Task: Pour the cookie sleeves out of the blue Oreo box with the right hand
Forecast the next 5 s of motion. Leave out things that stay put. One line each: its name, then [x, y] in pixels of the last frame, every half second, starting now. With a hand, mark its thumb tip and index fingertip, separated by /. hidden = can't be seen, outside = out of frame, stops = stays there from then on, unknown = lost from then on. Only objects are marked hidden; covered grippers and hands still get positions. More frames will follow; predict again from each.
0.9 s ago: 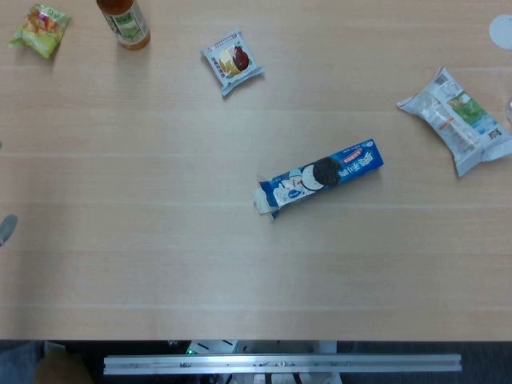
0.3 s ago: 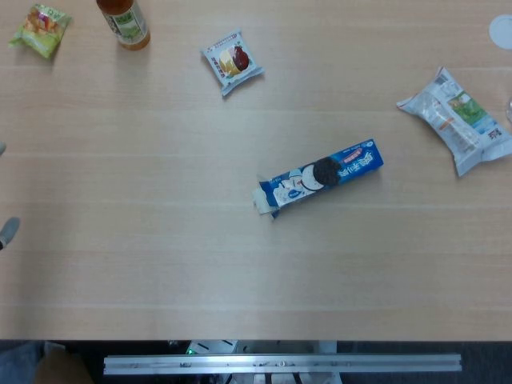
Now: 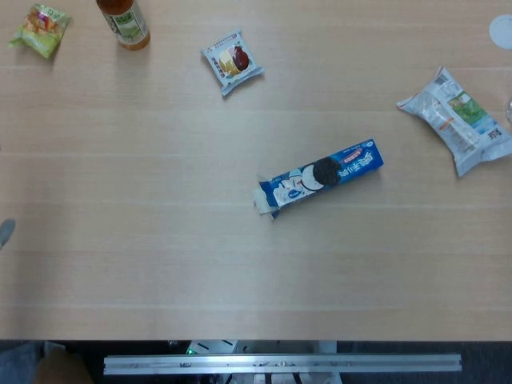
blue Oreo box: [320, 176] [320, 176] [320, 176] [320, 176] [321, 178] [332, 165] [341, 143] [352, 131] [375, 131] [356, 144] [349, 151]
dark blue cookie sleeve: hidden hidden hidden hidden hidden hidden [283, 164] [254, 165] stops
dark blue cookie sleeve: hidden hidden hidden hidden hidden hidden hidden [291, 159] [310, 176] [322, 189] [322, 190]
left robot hand: [10, 222]/[0, 148] [9, 228]/[0, 154] [5, 230]/[0, 156] [3, 231]/[0, 157] outside outside outside outside [2, 233]/[0, 159] outside outside
right robot hand: outside [433, 170]/[398, 88] [374, 182]/[322, 116] [367, 186]/[317, 127] [360, 186]/[325, 145] [370, 171]/[344, 138] [383, 150]/[357, 113] [398, 138]/[372, 98] [422, 141]/[399, 101] [400, 158]/[380, 118] [394, 169]/[365, 106]

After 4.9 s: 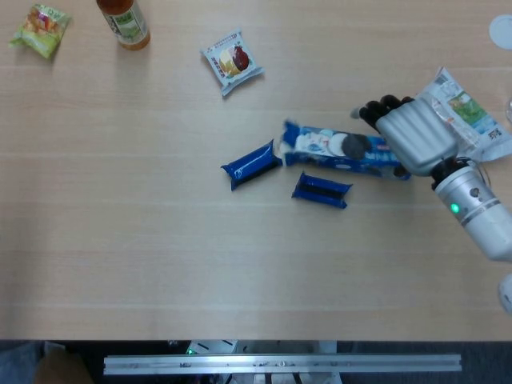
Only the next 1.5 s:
right robot hand: [384, 171]/[354, 114] [436, 160]/[412, 74] outside outside

